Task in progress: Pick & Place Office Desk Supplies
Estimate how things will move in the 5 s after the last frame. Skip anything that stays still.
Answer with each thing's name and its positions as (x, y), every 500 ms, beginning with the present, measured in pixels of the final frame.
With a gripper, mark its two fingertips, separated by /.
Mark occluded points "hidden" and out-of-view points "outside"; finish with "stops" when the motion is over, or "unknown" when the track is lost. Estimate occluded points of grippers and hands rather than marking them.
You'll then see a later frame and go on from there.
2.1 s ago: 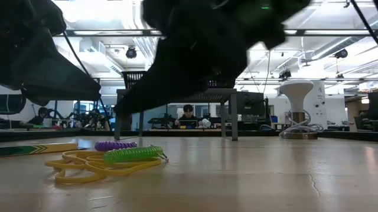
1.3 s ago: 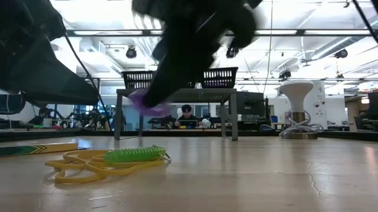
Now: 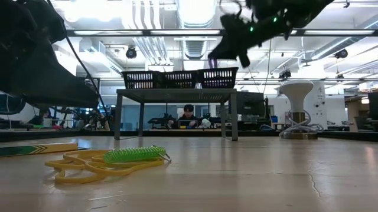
purple coil keychain: (213, 68) (217, 82) (217, 82) (217, 82) (217, 82) hidden hidden hidden (217, 82) stops
green coil keychain: (135, 154) (135, 154) (135, 154) (135, 154) (135, 154) (135, 154) (136, 154) (149, 155) (152, 155) stops
yellow and green crayon box: (32, 149) (32, 149) (32, 149) (38, 149) (63, 150) (74, 151) (83, 151) (112, 153) (125, 140) (126, 133) (119, 131)
yellow rubber band: (83, 170) (83, 170) (83, 170) (83, 170) (83, 170) (83, 170) (80, 171) (93, 169) stops
yellow rubber band: (120, 165) (120, 165) (120, 165) (120, 165) (120, 165) (120, 165) (122, 165) (133, 166) (136, 166) stops
yellow rubber band: (97, 155) (97, 155) (97, 155) (97, 155) (97, 155) (97, 155) (105, 155) (148, 153) (143, 153) (141, 154) (139, 154)
robot's left gripper: (98, 104)/(97, 98) (98, 104)/(97, 99) (96, 107)/(94, 102) (19, 112)/(18, 111) (51, 133)/(51, 132) (66, 114)/(66, 114) (55, 151)/(55, 151) (95, 154)/(95, 154) (121, 137)/(121, 137) (133, 88)/(133, 88) (126, 95)/(127, 95)
robot's right gripper: (207, 55)/(208, 57) (205, 58)/(209, 63) (206, 20)/(206, 27) (221, 90)/(219, 90) (207, 81)/(206, 82) (192, 79)/(192, 84) (154, 135)/(157, 131) (159, 151)/(162, 147) (154, 144)/(160, 137) (152, 124)/(157, 116) (148, 116)/(154, 110)

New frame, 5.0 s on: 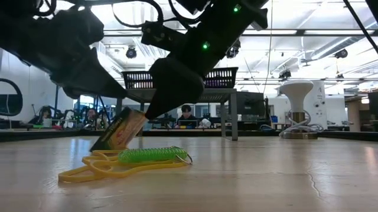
yellow and green crayon box: (119, 131) (118, 145) (118, 147) (117, 148) (114, 148) (128, 129) (134, 117) (131, 113) (123, 113) (127, 108) (129, 108)
yellow rubber band: (139, 154) (139, 154) (139, 154) (139, 154) (139, 154) (139, 155) (169, 155) (176, 154) (174, 154) (164, 154) (164, 154)
robot's left gripper: (126, 95)/(127, 95) (117, 108)/(116, 105) (134, 129)/(135, 125) (134, 135)/(134, 132) (129, 139)/(127, 137) (137, 110)/(137, 110) (140, 79)/(140, 79) (142, 66)/(142, 66) (154, 32)/(154, 32) (102, 52)/(96, 48) (104, 97)/(98, 93)
robot's right gripper: (148, 116)/(154, 110) (152, 120)/(157, 114) (204, 126)/(205, 121) (213, 100)/(215, 98) (211, 102)/(214, 100) (212, 103)/(215, 101) (176, 112)/(184, 116) (148, 98)/(157, 108) (151, 99)/(153, 101) (155, 94)/(155, 94) (155, 94)/(155, 94)

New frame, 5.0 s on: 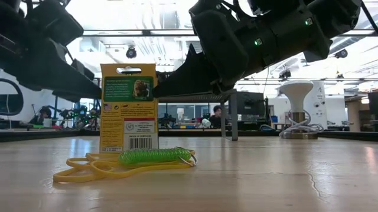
yellow and green crayon box: (129, 108) (134, 108) (136, 112) (135, 114) (133, 114) (137, 114) (140, 92) (143, 36) (148, 48) (150, 62) (148, 69)
robot's left gripper: (104, 97)/(98, 93) (121, 95)/(119, 94) (132, 90)/(131, 89) (116, 104)/(114, 104) (132, 124)/(112, 122) (143, 130)/(121, 130) (143, 95)/(139, 92) (143, 18)/(143, 16) (146, 46)/(147, 45) (149, 62)/(150, 61) (144, 69)/(147, 67)
robot's right gripper: (155, 94)/(155, 94) (155, 97)/(156, 97) (149, 98)/(156, 101) (149, 102)/(158, 105) (145, 99)/(154, 102) (146, 101)/(154, 104) (184, 85)/(191, 86) (231, 120)/(235, 114) (221, 110)/(227, 106) stops

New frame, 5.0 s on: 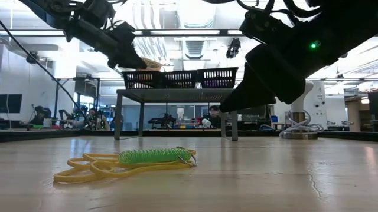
green coil keychain: (157, 156) (157, 156) (157, 156) (157, 156) (161, 156) (166, 157) (167, 158) (167, 158) (167, 158) (183, 75) (195, 13)
yellow rubber band: (141, 167) (141, 167) (141, 167) (141, 167) (144, 166) (147, 166) (152, 167) (152, 167) (152, 167) (156, 167) (158, 167)
robot's left gripper: (144, 69)/(147, 67) (146, 58)/(149, 57) (141, 34)/(143, 34) (106, 45)/(98, 38) (121, 116)/(119, 117) (121, 117)/(118, 119) (120, 119)/(118, 121) stops
robot's right gripper: (221, 110)/(227, 106) (221, 110)/(227, 106) (221, 111)/(227, 107) (171, 100)/(169, 104) (171, 117)/(163, 115) (162, 164)/(157, 158) (173, 76)/(173, 76) (175, 38)/(174, 39) (185, 150)/(167, 145) (191, 115)/(189, 115) outside

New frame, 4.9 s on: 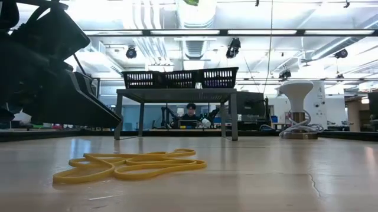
green coil keychain: (191, 1) (210, 60) hidden hidden hidden hidden hidden hidden hidden hidden hidden
yellow rubber band: (91, 169) (91, 169) (91, 169) (91, 169) (91, 169) (91, 169) (142, 100) (172, 92) (254, 133) (258, 149) (258, 149)
yellow rubber band: (158, 167) (158, 167) (158, 167) (158, 167) (159, 167) (160, 167) (170, 78) (187, 87) (262, 133) (269, 147) (269, 147)
yellow rubber band: (164, 154) (164, 154) (164, 154) (164, 154) (164, 154) (164, 154) (168, 149) (176, 153) stops
robot's right gripper: outside (202, 57)/(203, 57) (201, 30)/(205, 34) (205, 30)/(204, 34) (151, 136)/(153, 133) (149, 159)/(149, 158) (159, 34)/(159, 34) (183, 12)/(183, 12) (259, 95)/(259, 94) (257, 119)/(248, 118) (259, 148)/(253, 145)

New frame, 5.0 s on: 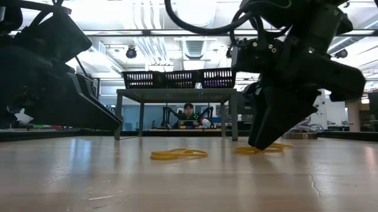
yellow rubber band: (258, 149) (251, 96) (245, 43) (234, 65) (234, 136) (239, 148) stops
yellow rubber band: (269, 147) (261, 95) (252, 43) (248, 66) (250, 138) (251, 149) stops
yellow rubber band: (178, 154) (178, 154) (178, 154) (178, 154) (178, 154) (178, 154) (179, 108) (179, 32) (177, 53) (177, 75) (177, 78)
robot's right gripper: (259, 148)/(253, 145) (246, 128)/(245, 128) outside (231, 34)/(231, 34) (237, 84)/(238, 83) (184, 125)/(182, 124) (180, 150)/(180, 150) (162, 2)/(162, 2) (179, 39)/(179, 39) (180, 54)/(183, 55) (197, 55)/(198, 56)

